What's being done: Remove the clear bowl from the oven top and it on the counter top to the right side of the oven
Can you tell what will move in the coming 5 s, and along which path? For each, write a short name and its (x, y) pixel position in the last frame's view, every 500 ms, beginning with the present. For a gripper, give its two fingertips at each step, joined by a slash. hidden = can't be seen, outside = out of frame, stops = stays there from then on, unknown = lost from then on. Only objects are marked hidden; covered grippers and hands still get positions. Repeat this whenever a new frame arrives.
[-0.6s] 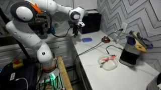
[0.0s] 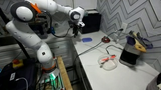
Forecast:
small clear bowl: (85, 13) (85, 13) (85, 13) (85, 13) (85, 13) (85, 13) (85, 13) (85, 13) (84, 13) (86, 12) (90, 10)
gripper: (75, 38)/(73, 34) (75, 38)/(73, 34) (76, 36)/(74, 32) (77, 21)/(74, 19) (82, 13)/(78, 12) (84, 10)/(81, 9) (88, 10)/(85, 8) (89, 13)/(86, 10) (88, 14)/(87, 13) (88, 12)/(88, 12) (93, 7)/(93, 7)

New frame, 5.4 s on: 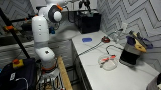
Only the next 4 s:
small clear bowl: (90, 14) (89, 22) (91, 27) (93, 32) (95, 35) (97, 35) stops
gripper: (91, 14)/(91, 14) (90, 23)/(90, 23) (90, 23)/(90, 23) (96, 31)/(96, 31) (95, 36)/(95, 35) (97, 36)/(97, 35) (99, 34)/(99, 34) (98, 36)/(98, 36) (99, 34)/(97, 32)

